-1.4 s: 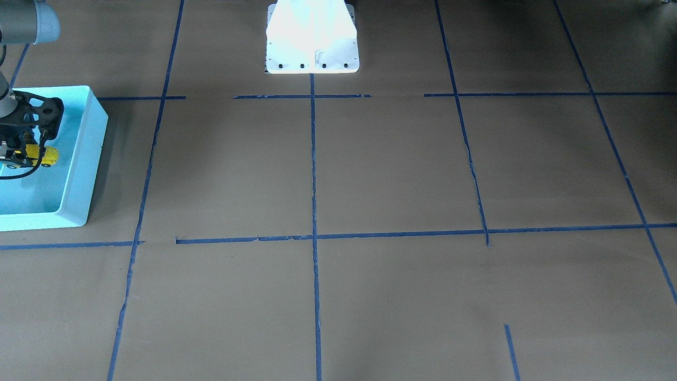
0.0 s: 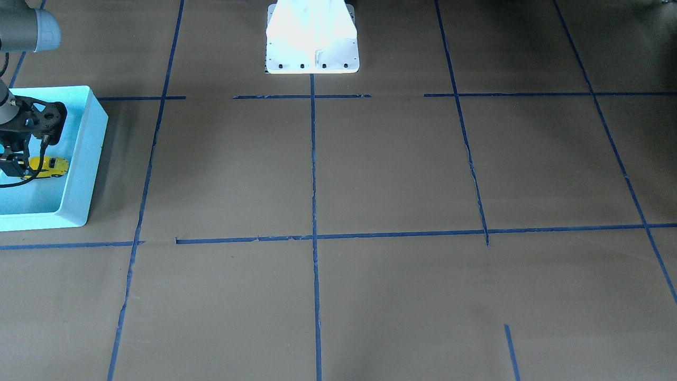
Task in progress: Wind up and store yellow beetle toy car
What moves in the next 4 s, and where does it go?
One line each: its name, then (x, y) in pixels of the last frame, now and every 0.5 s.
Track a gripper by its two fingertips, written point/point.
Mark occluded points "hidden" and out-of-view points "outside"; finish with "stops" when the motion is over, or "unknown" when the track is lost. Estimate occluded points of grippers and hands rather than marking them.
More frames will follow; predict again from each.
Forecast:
robot's right gripper: (48, 140)/(37, 172) outside outside outside outside outside outside outside outside

